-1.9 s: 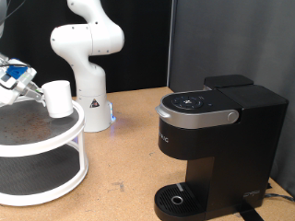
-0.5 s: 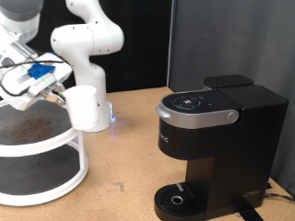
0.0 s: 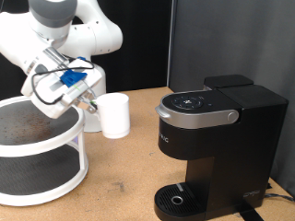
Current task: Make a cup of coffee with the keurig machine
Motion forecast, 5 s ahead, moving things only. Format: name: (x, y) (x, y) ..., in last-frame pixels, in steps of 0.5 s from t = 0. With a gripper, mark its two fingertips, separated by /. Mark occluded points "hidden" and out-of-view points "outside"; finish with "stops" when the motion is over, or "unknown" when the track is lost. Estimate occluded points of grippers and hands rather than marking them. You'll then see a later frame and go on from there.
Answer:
white mug: (112, 115) (120, 123) (122, 130) (122, 142) (131, 153) (144, 163) (158, 172) (170, 178) (176, 181) stops
robot gripper: (94, 111)/(96, 106) (102, 118)/(105, 113) (105, 125)/(107, 120) (105, 136)/(107, 132) (114, 147)/(116, 143) (127, 157)/(129, 152) (140, 166)/(143, 161) (152, 171)/(155, 166) (159, 175)/(161, 170) (157, 181)/(164, 166) (143, 175)/(154, 152)

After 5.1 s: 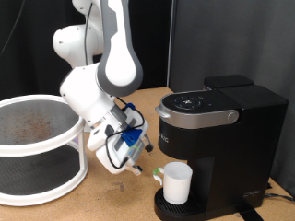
robot gripper: (140, 173)/(151, 149) (139, 162)/(148, 139) (140, 141)/(148, 119) (150, 112)/(154, 91) (157, 83)/(160, 63) (166, 69)/(167, 54) (175, 55)/(174, 44) (183, 45)/(178, 39) (191, 41)/(179, 39) (203, 39)/(188, 37) (207, 68)/(190, 60)

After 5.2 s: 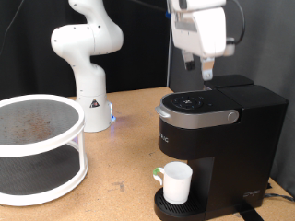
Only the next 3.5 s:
robot gripper: (208, 79)/(191, 70) (204, 99)/(191, 93) (195, 107)/(187, 102) (194, 106)/(188, 103) (193, 103)/(188, 100) (192, 102)/(187, 100) (190, 104)/(187, 101) (189, 105)/(186, 102)

